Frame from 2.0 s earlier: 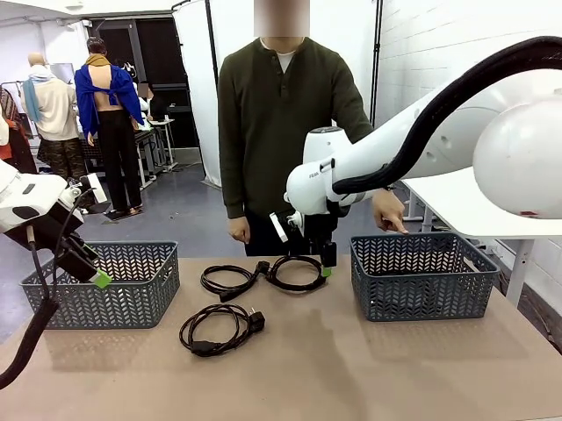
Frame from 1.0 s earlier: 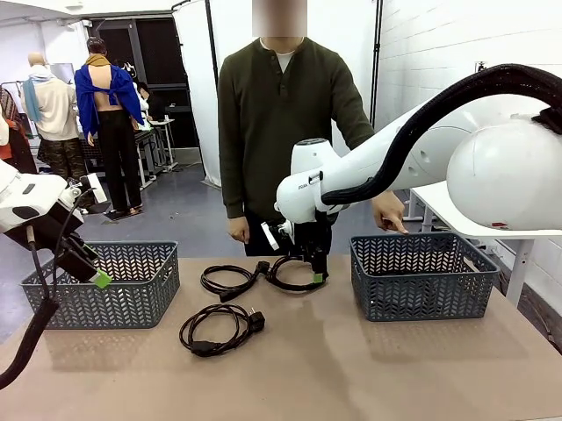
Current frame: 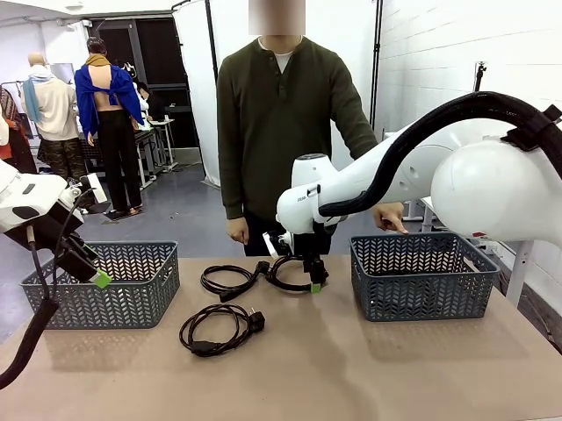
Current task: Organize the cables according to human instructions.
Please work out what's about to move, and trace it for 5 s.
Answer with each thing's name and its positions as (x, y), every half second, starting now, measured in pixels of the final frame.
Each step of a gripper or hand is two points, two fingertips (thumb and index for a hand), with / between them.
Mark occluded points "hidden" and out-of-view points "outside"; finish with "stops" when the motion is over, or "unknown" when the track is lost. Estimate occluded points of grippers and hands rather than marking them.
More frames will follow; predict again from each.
coiled black cable: (296, 274) (296, 274) (296, 274) (296, 274) (301, 273) (305, 273) (309, 264) (312, 242) (314, 220) (334, 219) (358, 222)
hand on the right: (389, 225)/(407, 233) (389, 225)/(407, 233) (389, 225)/(407, 233) (389, 225)/(407, 233) (389, 225)/(407, 233) (389, 225)/(407, 233) (381, 227)/(396, 233) (360, 232)/(371, 234) (339, 236)/(345, 234) (332, 238)/(338, 236) (330, 239)/(335, 238)
robot's right gripper: (307, 273)/(314, 292) (307, 276)/(313, 294) (306, 279)/(313, 296) (307, 283)/(313, 298) (308, 287)/(310, 293) (310, 290)/(311, 292) (310, 279)/(310, 281) (312, 255)/(312, 257) (312, 233)/(313, 235) (338, 230)/(339, 232) (370, 238)/(371, 240)

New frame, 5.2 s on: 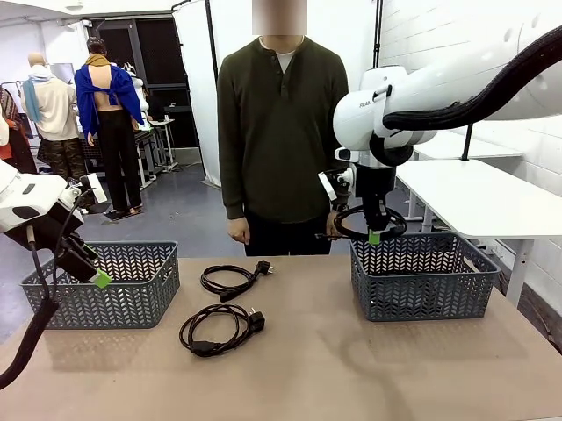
coiled black cable: (368, 224) (368, 224) (372, 223) (392, 223) (405, 231) (412, 239) (409, 257) (409, 280) (409, 287) stops
robot's right gripper: (372, 242)/(373, 244) (372, 242)/(373, 244) (375, 242)/(376, 244) (398, 240)/(400, 242) (417, 248)/(418, 250) (416, 256)/(418, 258) (414, 262)/(416, 265) (410, 253)/(419, 265) (406, 242)/(419, 259) stops

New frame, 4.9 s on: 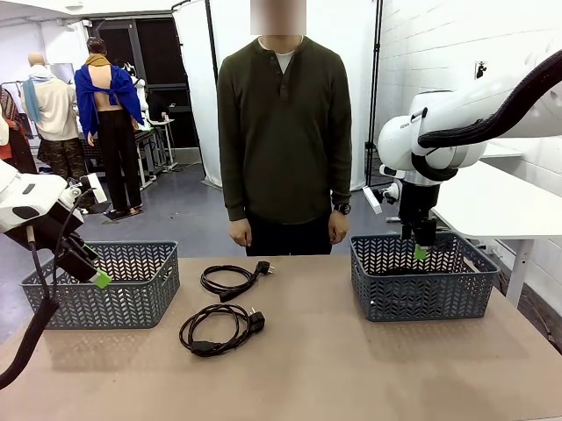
hand on the left: (249, 246)/(244, 244) (249, 244)/(244, 243) (249, 244)/(244, 242) (249, 244)/(244, 242) (239, 243)/(234, 243) (194, 241)/(188, 245) (161, 227)/(145, 235) (164, 229)/(148, 239) stops
robot's left gripper: (106, 283)/(95, 260) (106, 283)/(95, 260) (106, 283)/(95, 260) (106, 283)/(95, 260) (106, 283)/(95, 260) (106, 283)/(95, 260) (106, 283)/(95, 260) (106, 283)/(95, 260) (106, 283)/(95, 260) (110, 286)/(100, 262) (150, 301)/(145, 275)
robot's right gripper: (406, 240)/(418, 258) (393, 233)/(399, 250) (374, 231)/(373, 249) (360, 256)/(356, 279) (356, 266)/(352, 289) stops

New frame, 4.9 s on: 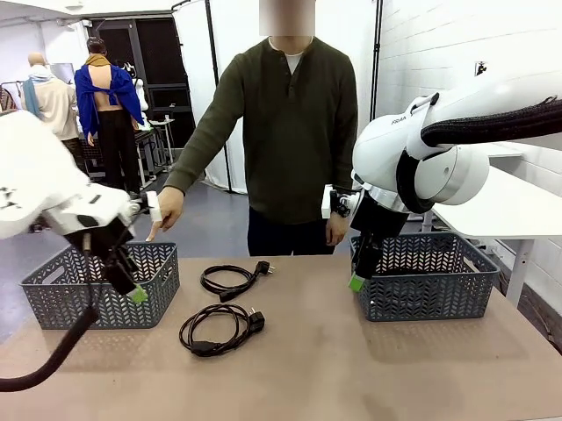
robot's left gripper: (141, 298)/(135, 272) (180, 308)/(178, 283) (189, 307)/(187, 284) (189, 308)/(187, 284) (206, 326)/(206, 302) (222, 335)/(222, 311) (229, 345)/(228, 321) (230, 351)/(228, 326) (232, 357)/(230, 332) (233, 360)/(231, 335) (235, 353)/(233, 339)

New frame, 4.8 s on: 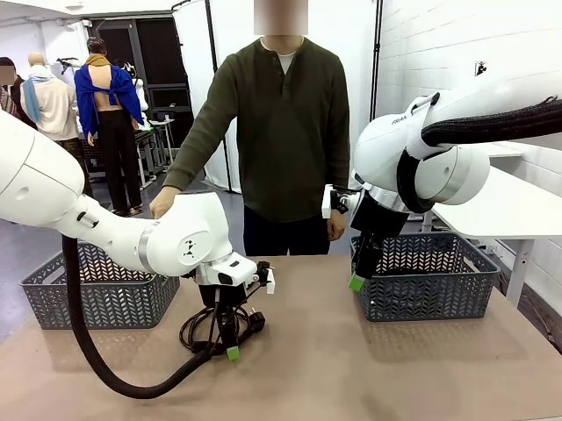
coiled black power cord: (220, 330) (224, 317) (228, 304) (232, 291) (186, 257) (142, 230) (120, 233) (119, 236) (111, 241) (104, 245) (99, 250)
hand on the left: (158, 228)/(145, 240) (159, 228)/(145, 240) (159, 228)/(146, 240) (160, 228)/(147, 240) (203, 233)/(195, 238) (237, 238)/(232, 237) (235, 242)/(230, 242) (240, 242)/(235, 241) stops
robot's left gripper: (235, 357)/(233, 339) (234, 350)/(233, 342) (234, 347)/(234, 343) (231, 315)/(231, 310) (193, 273)/(194, 268) (136, 247)/(138, 243) (109, 252)/(112, 248) (113, 252)/(116, 249) (107, 255)/(110, 251) (88, 259)/(91, 255) (90, 266)/(93, 263)

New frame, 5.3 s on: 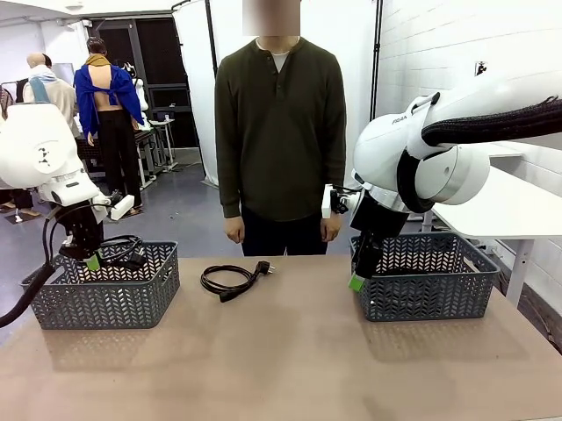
coiled black power cord: (104, 252) (107, 253) (103, 298) (101, 302) stops
hand on the left: (241, 242)/(236, 241) (243, 242)/(238, 241) (244, 242)/(239, 241) (244, 242)/(239, 241) (244, 242)/(239, 241) (244, 243)/(238, 242) (243, 244)/(238, 243) (241, 244)/(236, 243) (239, 244)/(233, 243) (235, 245)/(230, 244) (231, 246)/(226, 246)
robot's left gripper: (95, 268)/(98, 264) (99, 269)/(102, 265) (99, 272)/(104, 264) (95, 265)/(107, 248) (90, 257)/(106, 237) (90, 261)/(107, 241) (96, 260)/(111, 240) (129, 259)/(138, 239) (155, 274)/(157, 253) (165, 287)/(166, 265) (165, 286)/(165, 264)

